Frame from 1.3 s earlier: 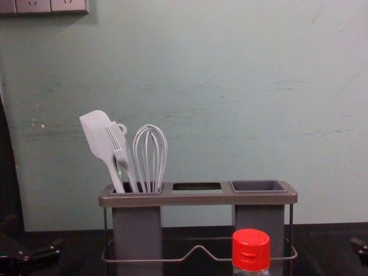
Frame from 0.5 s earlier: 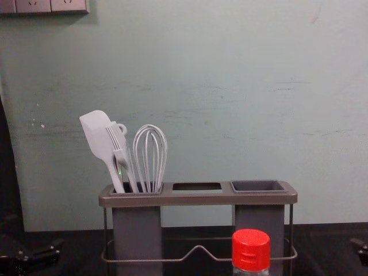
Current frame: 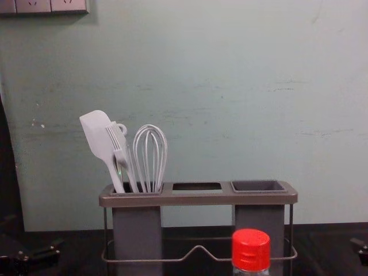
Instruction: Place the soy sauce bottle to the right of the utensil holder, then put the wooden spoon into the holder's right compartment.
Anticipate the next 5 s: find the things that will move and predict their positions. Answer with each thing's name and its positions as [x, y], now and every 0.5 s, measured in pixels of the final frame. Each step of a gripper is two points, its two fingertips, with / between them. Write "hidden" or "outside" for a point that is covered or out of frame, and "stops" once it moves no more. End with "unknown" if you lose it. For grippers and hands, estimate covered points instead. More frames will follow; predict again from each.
soy sauce bottle with red cap: [251, 256] [251, 256] [251, 256] [251, 256] [251, 256] [251, 256] [251, 256] [251, 256] [276, 249] [308, 240] [342, 235]
robot's right gripper: [357, 246]/outside [357, 246]/outside [365, 258]/outside outside outside/[367, 240] outside/[326, 239] [213, 260]/[267, 224] [200, 260]/[252, 229] [216, 249]/[244, 232] [249, 219]/[270, 208] [321, 184]/[341, 175]

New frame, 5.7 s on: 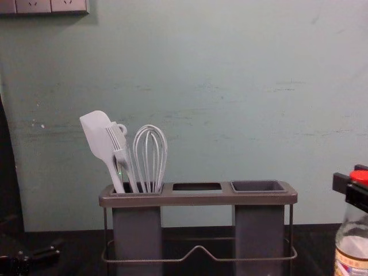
soy sauce bottle with red cap: [355, 233] [330, 230] [320, 230] [316, 231] [312, 232] stops
robot's right gripper: [338, 182]/[355, 174] [313, 177]/[329, 172] [305, 175]/[320, 172] [303, 175]/[325, 170] [311, 144]/[352, 136] [304, 175]/[348, 162] [264, 260]/[312, 233] outside/[306, 250] outside/[306, 250] outside outside

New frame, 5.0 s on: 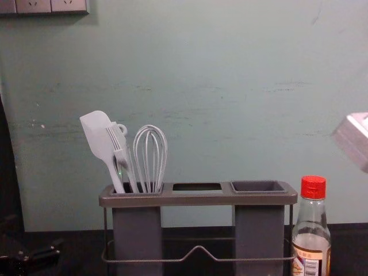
wooden spoon: hidden hidden hidden hidden hidden hidden hidden [281, 267] [297, 243] [325, 193] [328, 180]
robot's right gripper: outside outside outside outside outside outside outside outside [267, 255]/[306, 233] [273, 152]/[316, 130] [275, 140]/[319, 119]

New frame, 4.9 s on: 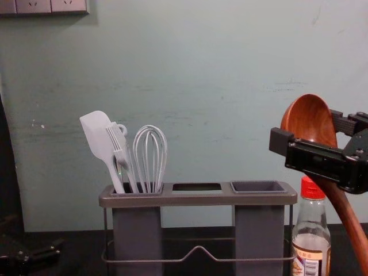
wooden spoon: [328, 181] [327, 178] [317, 166] [290, 140] [269, 109] [247, 78] [248, 105] [248, 130] [250, 148] [250, 163] [250, 174]
robot's right gripper: [275, 140]/[319, 120] [275, 140]/[320, 119] [265, 120]/[307, 100] [234, 88]/[270, 73] [210, 48]/[243, 34] [210, 34]/[245, 21] [211, 55]/[246, 45] [218, 83]/[254, 73] [221, 101]/[257, 91] [222, 115]/[258, 104] [223, 125]/[259, 113]

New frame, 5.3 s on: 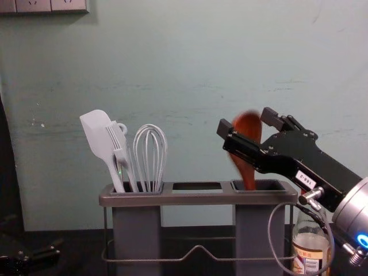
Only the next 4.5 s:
wooden spoon: [249, 182] [245, 186] [241, 191] stops
robot's right gripper: [221, 127]/[263, 114] [223, 123]/[266, 110] [229, 77]/[274, 64] [289, 67]/[334, 50] [367, 121]/outside outside [350, 215]/outside stops

